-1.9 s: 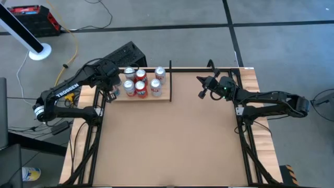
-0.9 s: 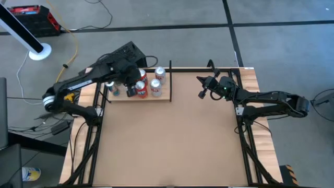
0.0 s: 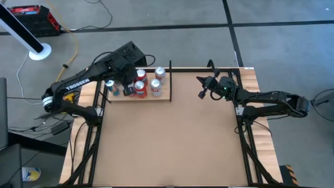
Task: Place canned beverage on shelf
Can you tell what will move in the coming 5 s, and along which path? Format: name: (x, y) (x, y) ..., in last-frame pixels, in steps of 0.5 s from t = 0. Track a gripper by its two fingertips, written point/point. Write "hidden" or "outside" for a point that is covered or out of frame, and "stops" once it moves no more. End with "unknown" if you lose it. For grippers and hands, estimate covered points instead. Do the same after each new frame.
robot's left gripper: (133, 80)/(133, 80) (132, 84)/(132, 84) (131, 83)/(131, 83) (130, 85)/(130, 85) (127, 84)/(127, 84) (127, 85)/(127, 85) (127, 86)/(127, 86) (123, 92)/(123, 92) (122, 89)/(122, 89) (123, 89)/(123, 89) (130, 80)/(130, 80)

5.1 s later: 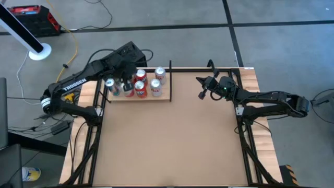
robot's left gripper: (133, 75)/(133, 75) (132, 70)/(132, 70) (131, 70)/(131, 70) (130, 70)/(130, 70) (128, 71)/(128, 71) (128, 73)/(128, 73) (127, 72)/(127, 72) (133, 68)/(133, 68) (143, 83)/(143, 83) (139, 85)/(139, 85) (139, 87)/(139, 87)

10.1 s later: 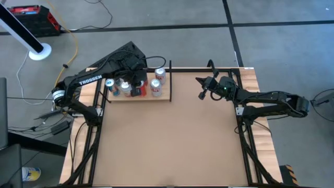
robot's left gripper: (141, 83)/(141, 83) (142, 81)/(142, 81) (141, 77)/(141, 77) (139, 74)/(139, 74) (141, 74)/(141, 74) (141, 74)/(141, 74) (141, 74)/(141, 74) (144, 69)/(144, 69) (142, 72)/(142, 72) (141, 74)/(141, 74) (141, 74)/(141, 74)

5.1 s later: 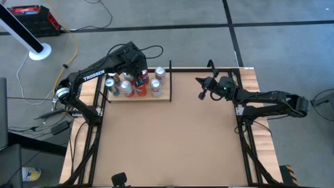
robot's left gripper: (141, 74)/(141, 74) (143, 72)/(143, 72) (151, 80)/(151, 80) (154, 84)/(154, 84) (156, 85)/(156, 85) (155, 82)/(155, 82) (151, 81)/(151, 81) (148, 87)/(148, 87) (152, 87)/(152, 87) stops

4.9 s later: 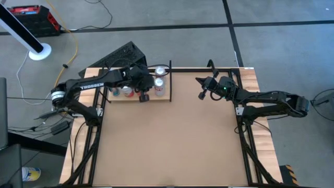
robot's left gripper: (152, 87)/(152, 87) (143, 91)/(143, 91) (124, 96)/(124, 96) (126, 96)/(126, 96) (130, 99)/(130, 99) (132, 102)/(132, 102) stops
robot's right gripper: (196, 78)/(196, 78) (187, 96)/(187, 96) (190, 108)/(190, 108) (201, 104)/(201, 104) (201, 108)/(201, 108) (203, 112)/(203, 112) (206, 114)/(206, 114) stops

